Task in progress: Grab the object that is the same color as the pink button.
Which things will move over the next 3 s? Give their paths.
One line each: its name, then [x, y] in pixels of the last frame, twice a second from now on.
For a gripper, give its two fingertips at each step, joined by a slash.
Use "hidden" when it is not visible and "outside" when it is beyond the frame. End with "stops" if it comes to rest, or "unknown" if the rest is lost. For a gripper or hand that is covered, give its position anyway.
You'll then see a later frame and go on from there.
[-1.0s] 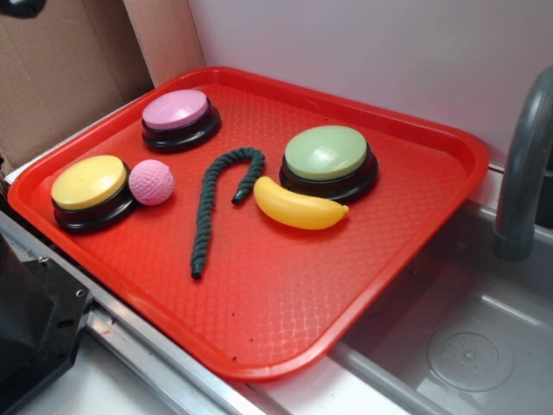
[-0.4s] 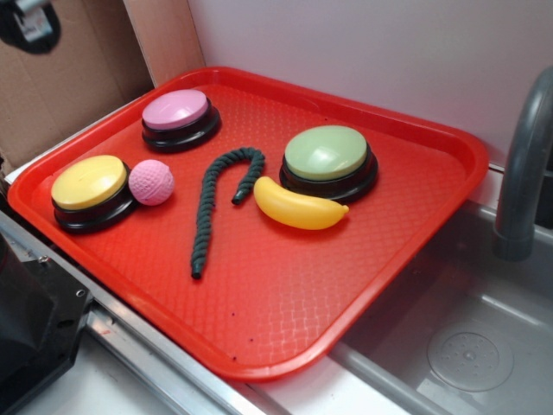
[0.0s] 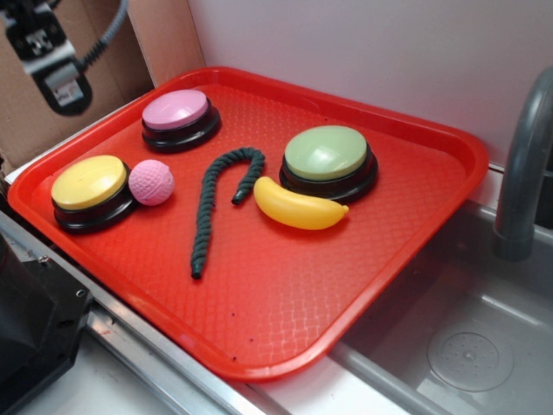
pink textured ball: [151, 182] [151, 182] [151, 182] [153, 181] [156, 179] [158, 166] [159, 128]
robot's right gripper: [63, 60]/[82, 91] [120, 94]/[121, 142] [152, 120]/[152, 170] [165, 151]/[164, 197] [165, 161]/[167, 200] [167, 161]/[174, 187] [160, 89]/[183, 102]

